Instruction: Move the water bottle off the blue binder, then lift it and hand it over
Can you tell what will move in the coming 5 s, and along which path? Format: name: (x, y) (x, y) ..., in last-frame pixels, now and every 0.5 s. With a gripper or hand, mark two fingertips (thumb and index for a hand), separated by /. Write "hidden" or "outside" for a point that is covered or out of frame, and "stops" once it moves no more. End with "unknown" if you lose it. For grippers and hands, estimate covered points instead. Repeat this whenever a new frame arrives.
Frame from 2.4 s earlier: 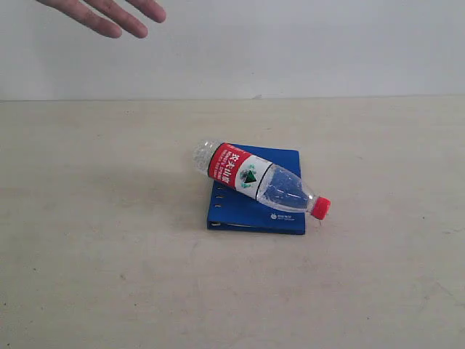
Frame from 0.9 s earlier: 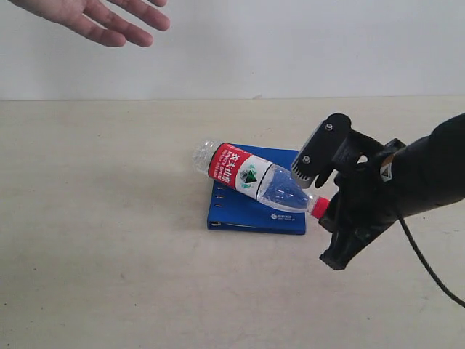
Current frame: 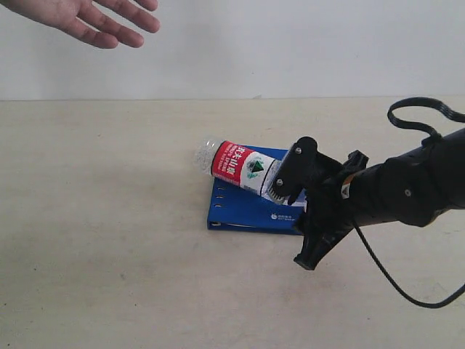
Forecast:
clear water bottle with red label: (260, 175) (264, 168) (263, 168) (263, 168) (262, 168) (262, 168) (262, 168) (264, 170) (269, 176) (368, 153) (428, 155)
human hand: (113, 0)/(155, 6) (113, 0)/(156, 6) (110, 0)/(153, 6) (114, 0)/(157, 4) (117, 0)/(161, 3) (116, 0)/(158, 1) (114, 0)/(157, 0) (112, 0)/(155, 3) (114, 0)/(156, 9) (113, 0)/(156, 12) (118, 0)/(163, 14)
robot's right gripper: (296, 230)/(310, 203) (302, 228)/(305, 223) (317, 227)/(317, 227) (289, 216)/(324, 161) (296, 239)/(323, 181) (286, 219)/(325, 171) (316, 218)/(355, 180) (317, 212)/(337, 193) (330, 218)/(343, 204) (446, 158)/outside (461, 96)/outside

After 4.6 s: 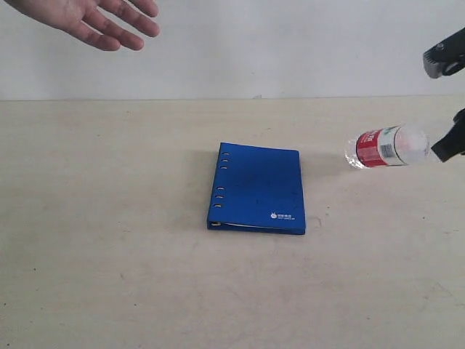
clear water bottle with red label: (392, 146) (437, 158) (436, 161) stops
human hand: (113, 0)/(155, 12) (120, 0)/(165, 15) (139, 0)/(187, 27) (150, 0)/(198, 30) (144, 0)/(190, 19) (134, 0)/(179, 9) (136, 0)/(181, 9) (135, 0)/(179, 7) (135, 0)/(179, 1) (132, 0)/(176, 0) (129, 0)/(173, 0)
robot's left gripper: outside outside outside outside outside outside outside outside outside outside (120, 203)/(124, 204)
robot's right gripper: (462, 146)/outside (457, 86)/outside (449, 93)/outside (426, 102)/outside outside (285, 140)/(285, 140) (277, 221)/(283, 217) (247, 207)/(282, 196) (262, 197)/(297, 184) (286, 169)/(312, 163) (287, 175)/(311, 172)

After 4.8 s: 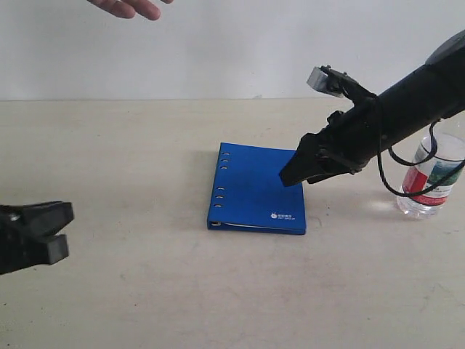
blue ring binder: (257, 189) (257, 189) (258, 188) (259, 187) (259, 186) (251, 180) (240, 172) (239, 177) (245, 181) (246, 178) (201, 169)
human hand: (127, 0)/(170, 0) (132, 0)/(177, 0) (136, 0)/(180, 0) (139, 0)/(183, 0) (136, 0)/(180, 0) outside outside outside outside (123, 0)/(164, 0) (113, 2)/(143, 0)
robot's left gripper: (62, 207)/(66, 208) (162, 208)/(182, 208) (184, 165)/(212, 161) (198, 184)/(225, 181) (218, 175)/(241, 170) (167, 174)/(191, 164) (186, 167)/(206, 157) (207, 147)/(220, 142) (234, 175)/(247, 174) (242, 167)/(249, 168) (196, 161)/(204, 166)
robot's right gripper: (281, 179)/(304, 177) (295, 178)/(322, 178) (283, 201)/(308, 205) (246, 178)/(261, 187) (259, 166)/(280, 173) (269, 164)/(271, 165) (248, 161)/(249, 161) (254, 187)/(254, 187) (260, 189)/(260, 189) (253, 189)/(266, 190) (292, 235)/(311, 228)

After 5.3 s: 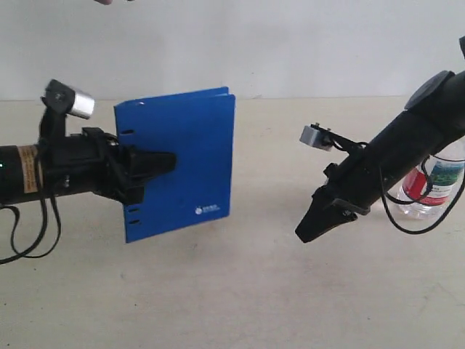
blue ring binder: (177, 164) (58, 80) (91, 53) (163, 39) (183, 17) (182, 22) (165, 30) (170, 39) (239, 3) (228, 14) (212, 36)
human hand: (108, 2)/(132, 0) (114, 40)/(146, 27) outside outside outside outside outside outside outside outside outside
robot's left gripper: (160, 150)/(172, 158) (23, 67)/(43, 77) outside/(41, 112) outside outside outside outside outside stops
robot's right gripper: (298, 238)/(299, 237) (313, 86)/(313, 86) (332, 77)/(332, 77) (332, 83)/(332, 83) (412, 17)/(412, 17) outside outside outside outside outside outside

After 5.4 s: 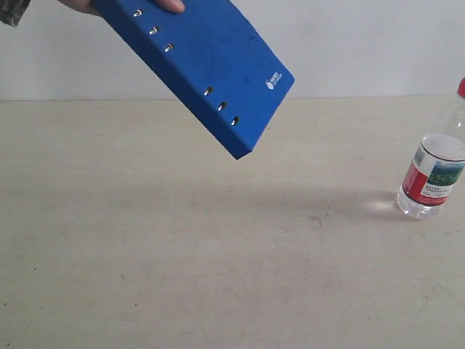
blue ring binder: (198, 55) (215, 41) (210, 41) (198, 48) (189, 45) (189, 57) (187, 56) (186, 55) (187, 56) (190, 57) (192, 57)

